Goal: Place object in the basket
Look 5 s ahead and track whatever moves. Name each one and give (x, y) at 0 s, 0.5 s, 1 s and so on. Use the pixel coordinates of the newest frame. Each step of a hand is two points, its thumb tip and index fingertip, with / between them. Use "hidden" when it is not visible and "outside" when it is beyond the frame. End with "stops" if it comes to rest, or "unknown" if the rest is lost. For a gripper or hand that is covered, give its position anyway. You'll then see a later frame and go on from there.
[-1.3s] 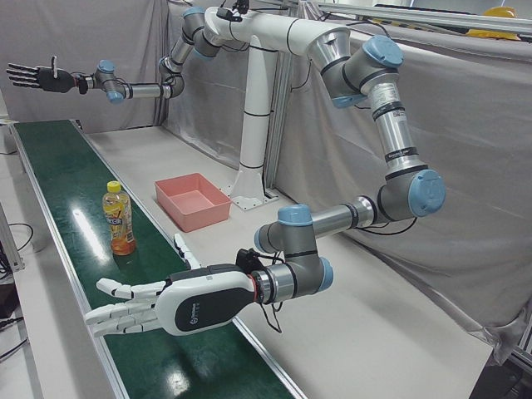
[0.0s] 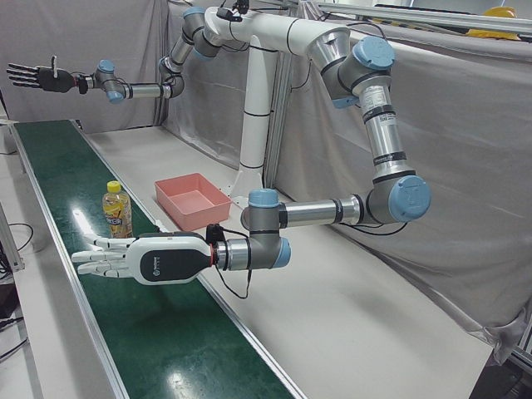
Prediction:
orange drink bottle with yellow cap: (119, 219) (119, 219) (119, 219) (119, 219) (118, 217) (118, 215) (132, 181) (153, 180) (175, 180) (196, 181) (203, 192)
right robot hand (white): (157, 221)/(94, 242) (150, 212)/(87, 233) (143, 203)/(81, 224) (136, 195)/(76, 216) (133, 196)/(88, 210) (130, 197)/(100, 205) (142, 166)/(115, 171) (162, 166)/(138, 171) (182, 167)/(161, 173) (201, 168)/(182, 175) (208, 161)/(172, 174)

